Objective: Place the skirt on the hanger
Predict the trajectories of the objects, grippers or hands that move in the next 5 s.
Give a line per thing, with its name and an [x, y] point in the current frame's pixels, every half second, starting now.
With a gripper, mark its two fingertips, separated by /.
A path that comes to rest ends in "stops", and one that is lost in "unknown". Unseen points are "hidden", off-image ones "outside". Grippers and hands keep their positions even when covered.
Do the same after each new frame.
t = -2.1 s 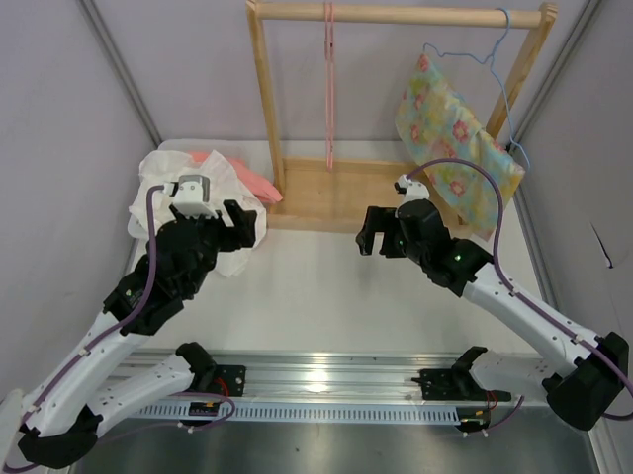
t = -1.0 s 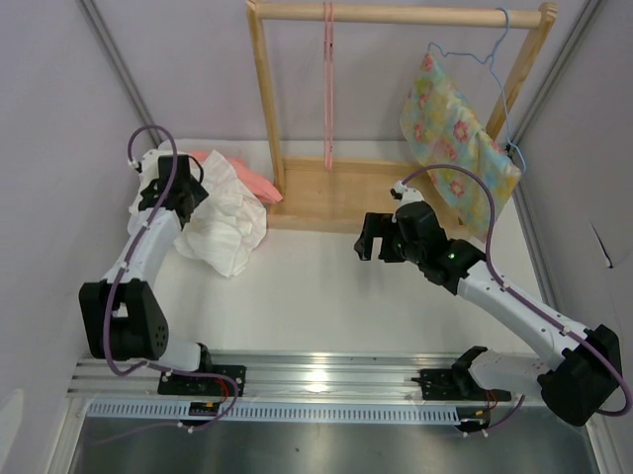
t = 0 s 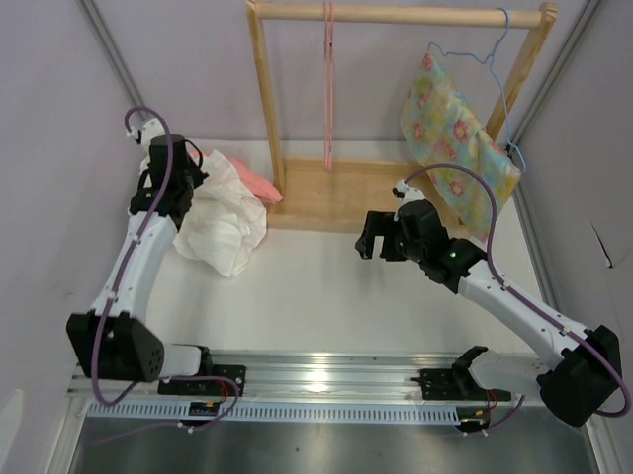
white skirt: [206, 212] [213, 225] [256, 250] [279, 265] stops
robot's left gripper: [192, 170]/[192, 170] [242, 173]/[242, 173] [326, 226]/[326, 226] [349, 252]/[358, 257] [233, 221]/[250, 216] [207, 256]/[225, 245] [231, 250]/[231, 250] [290, 241]/[290, 241] [305, 260]/[313, 259] [205, 221]/[224, 208] [179, 199]/[201, 185]
robot's right gripper: [358, 244]/[389, 244] [366, 230]/[398, 231] [381, 222]/[415, 225] [384, 225]/[418, 228] [353, 242]/[386, 240] [330, 249]/[362, 245] [331, 251]/[363, 247] [334, 248]/[366, 244] [347, 247]/[380, 243] [263, 273]/[294, 256] [223, 264]/[245, 251]

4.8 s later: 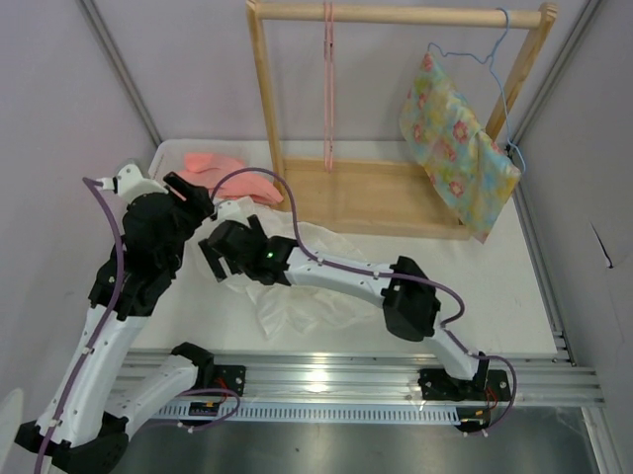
white skirt: [282, 266] [282, 266] [288, 267] [305, 272] [321, 280] [322, 281] [323, 281] [326, 282] [333, 285] [341, 291] [344, 293]
robot's left gripper: [182, 203]/[203, 188] [184, 198]/[205, 185] [219, 224]/[236, 216] [254, 250]/[271, 245] [248, 249]/[269, 244] [247, 252]/[265, 247] [290, 242]/[290, 242] [371, 269]/[371, 269] [400, 315]/[400, 315] [381, 303]/[395, 308] [298, 268]/[316, 266]
robot's right gripper: [220, 264]/[251, 247] [255, 255]/[255, 255] [312, 235]/[312, 235] [373, 253]/[373, 253] [403, 261]/[403, 261] [401, 262]/[402, 262] [401, 261]/[402, 262] [400, 259]/[412, 260] [413, 249]/[437, 254] [405, 251]/[431, 256] [347, 257]/[376, 252]

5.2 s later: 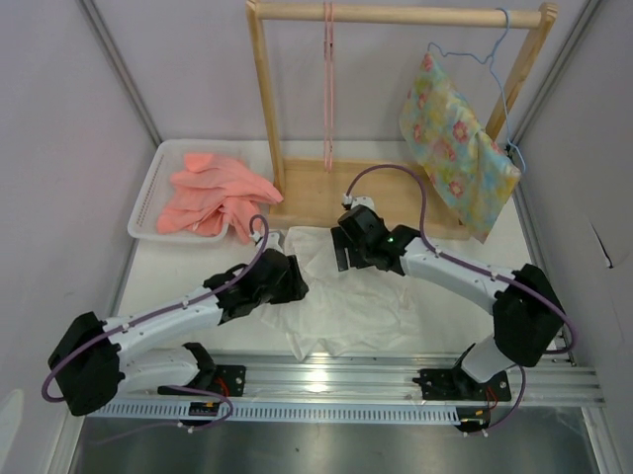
white skirt: [344, 293] [348, 292] [352, 294] [342, 270] [333, 254] [335, 275] [334, 281] stops
pink wire hanger: [327, 94] [327, 94] [327, 94] [326, 93] [324, 90] [323, 84] [322, 87] [323, 84] [320, 82] stops
pink wire hanger: [331, 94] [331, 94] [331, 94] [331, 93] [330, 90] [329, 85] [328, 88] [328, 85] [325, 83] stops
robot's left gripper: [289, 289]/[306, 287] [301, 300]/[301, 300] [300, 293]/[300, 293] [275, 167]/[275, 167] [283, 295]/[283, 295] [278, 271]/[286, 270] [285, 269]/[298, 270] [296, 173]/[316, 178] [333, 58]/[357, 61] [324, 63]/[345, 64] [314, 58]/[335, 60]
robot's right gripper: [342, 261]/[369, 254] [384, 246]/[385, 246] [400, 254]/[400, 254] [393, 134]/[393, 134] [397, 273]/[397, 273] [397, 261]/[415, 265] [375, 257]/[389, 257] [371, 253]/[386, 253] [374, 251]/[389, 251] [381, 245]/[396, 246] [380, 246]/[395, 246]

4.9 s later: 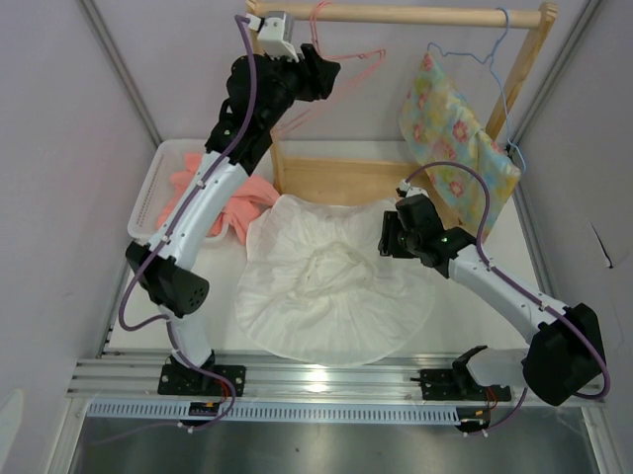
pink wire hanger: [319, 77] [316, 81] [317, 86] [318, 86] [324, 88] [326, 87] [328, 87] [330, 86] [326, 85] [321, 86] [316, 86]
pink wire hanger: [323, 79] [321, 82] [321, 87] [322, 87] [327, 89] [330, 88] [332, 88] [334, 87] [334, 86] [332, 87] [328, 88]
robot's left gripper: [317, 63]/[337, 64] [299, 51]/[320, 53] [305, 72]/[323, 72] [310, 84]/[328, 83] [304, 84]/[319, 83] [311, 87]/[326, 86] [316, 87]/[331, 86] [321, 83]/[334, 83] [318, 87]/[330, 86] [315, 91]/[326, 90] [311, 82]/[322, 81]

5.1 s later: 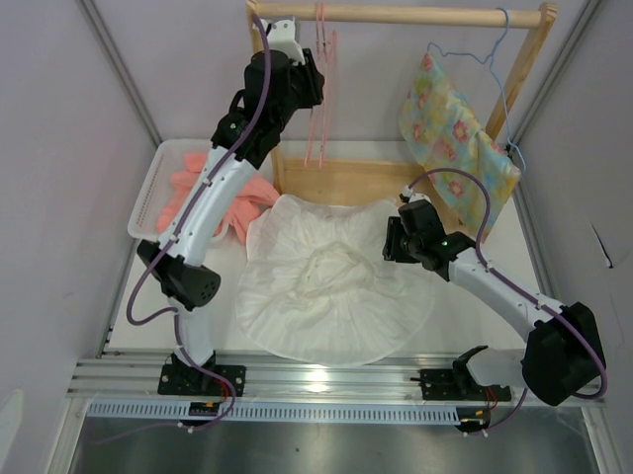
pink wire hanger: [315, 86] [312, 85] [309, 84] [298, 81] [270, 110] [235, 191] [229, 270] [261, 287] [292, 277] [310, 271] [334, 269]
robot's left gripper: [311, 79]/[323, 79] [318, 72]/[327, 72] [320, 60]/[320, 60] [309, 56]/[309, 56] [291, 72]/[291, 72] [238, 161]/[238, 161] [248, 244]/[248, 244] [281, 282]/[281, 282] [308, 263]/[308, 263] [327, 262]/[327, 262] [348, 261]/[348, 261]
robot's right gripper: [385, 251]/[397, 252] [387, 251]/[399, 251] [389, 250]/[401, 251] [389, 250]/[401, 251] [389, 250]/[401, 250] [389, 252]/[401, 252] [382, 265]/[394, 264] [370, 273]/[382, 272] [371, 270]/[371, 270] [369, 254]/[370, 254] [375, 259]/[375, 259]

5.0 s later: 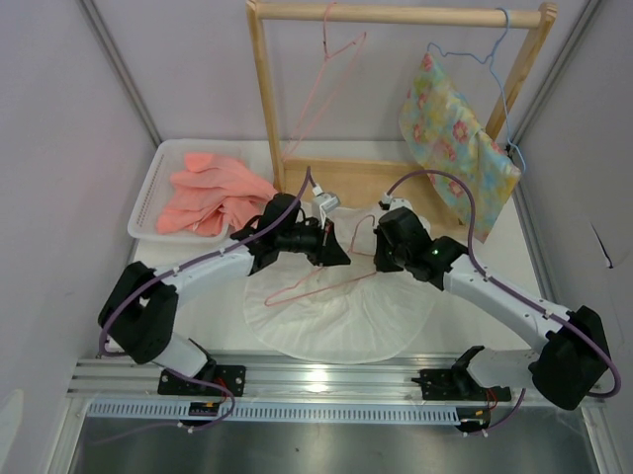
white skirt: [339, 282] [352, 283] [361, 284] [367, 285] [370, 285] [371, 285] [373, 286] [374, 286] [376, 287] [380, 288] [382, 289]
pink wire hanger: [335, 269] [352, 268] [359, 270] [362, 273] [366, 274] [368, 274] [369, 275] [371, 275] [374, 278] stops
robot's left gripper: [350, 261]/[350, 261] [367, 260]/[367, 260] [371, 263]/[371, 263] [372, 263]/[372, 263] [375, 264]/[375, 264] [375, 265]/[375, 265] [367, 255]/[373, 259] [339, 241]/[349, 247] [339, 272]/[349, 278] [344, 283]/[353, 289] [351, 289]/[354, 291]
robot's right gripper: [375, 260]/[376, 260] [378, 270]/[379, 270] [376, 268]/[391, 265] [379, 253]/[395, 250] [369, 243]/[384, 241] [370, 243]/[379, 243] [377, 244]/[377, 244] [381, 245]/[381, 245] [383, 248]/[383, 248] [385, 250]/[385, 250] [387, 251]/[387, 251]

